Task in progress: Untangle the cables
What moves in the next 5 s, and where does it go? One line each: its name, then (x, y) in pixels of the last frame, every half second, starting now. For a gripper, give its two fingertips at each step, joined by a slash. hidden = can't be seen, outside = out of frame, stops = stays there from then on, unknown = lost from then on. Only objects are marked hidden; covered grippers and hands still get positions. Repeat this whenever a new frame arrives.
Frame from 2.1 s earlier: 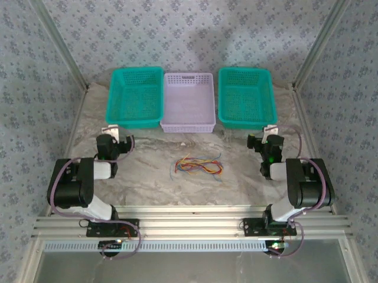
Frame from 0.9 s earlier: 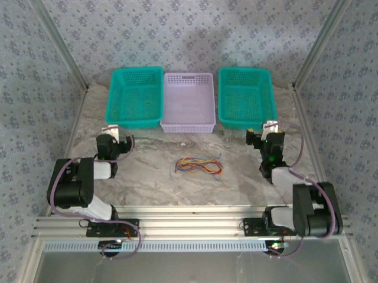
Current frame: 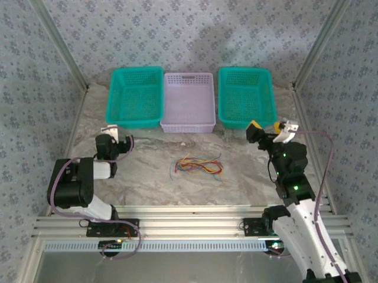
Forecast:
bundle of red, yellow and blue cables: (198, 166) (198, 166) (198, 166) (198, 166) (198, 166) (198, 166) (198, 166) (197, 166) (194, 165) (188, 163) (188, 162)
robot's left gripper: (108, 137)/(128, 135) (104, 131)/(125, 129) (99, 139)/(116, 128) (115, 151)/(130, 138) (133, 165)/(152, 158) (147, 173)/(167, 172) (157, 172)/(176, 171) (158, 170)/(177, 170) (157, 171)/(177, 171) (157, 171)/(176, 170) (158, 169)/(178, 168)
robot's right gripper: (253, 122)/(274, 124) (244, 128)/(264, 132) (225, 135)/(245, 135) (207, 152)/(225, 146) (202, 163)/(218, 156) (200, 170)/(213, 164) (197, 160)/(206, 155) (194, 160)/(201, 156) (195, 158)/(195, 158) (189, 152)/(189, 152) (188, 148)/(188, 148)

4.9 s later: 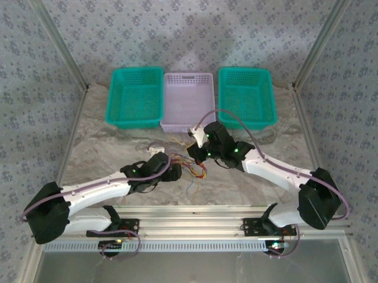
bundle of red, yellow and blue cables: (187, 163) (190, 162) (193, 163) (194, 169) (194, 169) (194, 167) (192, 162) (191, 154) (189, 154) (187, 156) (185, 157)
robot's left gripper: (157, 169)/(177, 168) (163, 168)/(182, 167) (168, 165)/(181, 164) (164, 164)/(180, 164) (159, 165)/(176, 164) (156, 165)/(174, 165) (156, 166)/(174, 166) (163, 165)/(180, 165) (172, 158)/(189, 157) (170, 156)/(186, 154) (159, 154)/(174, 149)
robot's right gripper: (188, 149)/(188, 149) (189, 146)/(189, 145) (194, 146)/(194, 146) (199, 159)/(202, 158) (196, 167)/(202, 164) (197, 164)/(202, 161) (198, 162)/(198, 162) (197, 148)/(197, 148) (195, 151)/(195, 151) (190, 155)/(190, 155) (189, 156)/(190, 156)

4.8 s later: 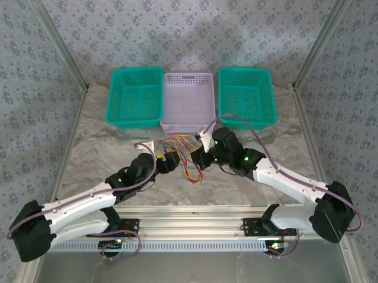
bundle of red, yellow and blue cables: (185, 156) (184, 157) (184, 158) (188, 157) (195, 157) (199, 160) (194, 165) (193, 167) (198, 161) (200, 163) (197, 174)
robot's left gripper: (163, 156)/(177, 153) (162, 153)/(174, 149) (167, 151)/(169, 149) (164, 152)/(165, 152) (163, 156)/(163, 156) (163, 159)/(163, 159) (164, 158)/(164, 158) (173, 156)/(173, 156) (169, 156)/(170, 156) (171, 160)/(171, 160) (170, 166)/(170, 166)
robot's right gripper: (190, 154)/(191, 154) (188, 156)/(188, 156) (188, 157)/(188, 156) (202, 149)/(202, 149) (228, 146)/(229, 146) (233, 149)/(235, 150) (221, 149)/(230, 149) (199, 160)/(208, 158) (218, 145)/(218, 145) (236, 145)/(236, 145) (214, 150)/(223, 149)

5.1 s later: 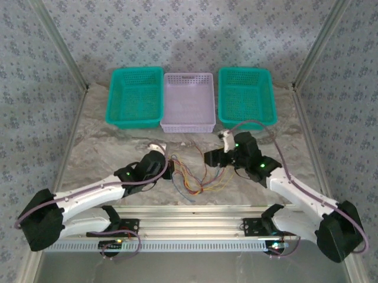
bundle of red, yellow and blue cables: (196, 176) (196, 175) (195, 175) (197, 169) (196, 173) (197, 172) (197, 169) (200, 164) (210, 152) (211, 153) (208, 154)
robot's left gripper: (172, 164)/(172, 164) (175, 159)/(176, 159) (175, 159)/(175, 159) (178, 156)/(178, 157) (174, 161)/(174, 161) (178, 158)/(178, 158) (180, 157)/(180, 157) (177, 158)/(177, 158) (176, 159)/(179, 160) (171, 163)/(178, 166) (174, 162)/(181, 164)
robot's right gripper: (204, 155)/(213, 152) (189, 162)/(197, 159) (187, 161)/(188, 161) (196, 153)/(196, 153) (224, 142)/(224, 142) (194, 165)/(202, 160) (195, 169)/(197, 167) (200, 163)/(201, 163) (216, 151)/(216, 151) (212, 152)/(212, 152) (207, 153)/(208, 153)

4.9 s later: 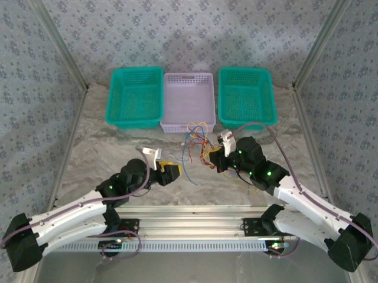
bundle of red, yellow and blue cables: (208, 154) (206, 156) (204, 158) (202, 160) (190, 159) (177, 159) (175, 159) (176, 158) (182, 156) (206, 148) (221, 144)
robot's left gripper: (173, 164)/(181, 166) (176, 161)/(182, 163) (179, 159)/(183, 160) (173, 156)/(173, 156) (157, 154)/(157, 154) (153, 146)/(153, 147) (159, 143)/(159, 143) (161, 144)/(161, 144) (151, 148)/(151, 148) (142, 147)/(142, 147) (133, 144)/(133, 144)
robot's right gripper: (208, 152)/(209, 152) (205, 154)/(205, 154) (202, 156)/(202, 156) (203, 158)/(203, 157) (202, 160)/(204, 158) (202, 158)/(212, 152) (184, 175)/(192, 168) (181, 166)/(190, 161) (193, 155)/(193, 155) (221, 147)/(222, 146) (229, 149)/(230, 149)

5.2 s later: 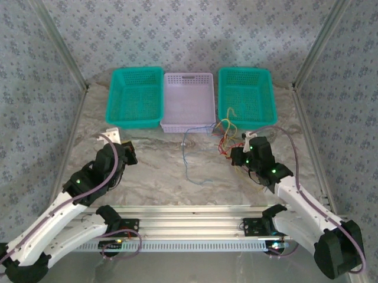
bundle of red, yellow and blue cables: (222, 145) (215, 149) (208, 153) (201, 156) (197, 158) (194, 160) (188, 161) (182, 160) (176, 160) (178, 157) (180, 153)
robot's left gripper: (129, 142)/(129, 142) (117, 139)/(117, 139) (138, 144)/(149, 143) (159, 148)/(174, 149) (166, 149)/(175, 150) (172, 149)/(172, 149) (164, 150)/(164, 150) (155, 148)/(156, 148) stops
robot's right gripper: (232, 150)/(233, 150) (234, 155)/(234, 155) (216, 159)/(216, 158) (210, 158)/(210, 158) (203, 162)/(204, 162) (203, 163)/(203, 163) (204, 154)/(205, 154) (206, 158)/(212, 156) (191, 168)/(199, 164) (184, 167)/(192, 163) (183, 172)/(185, 171)

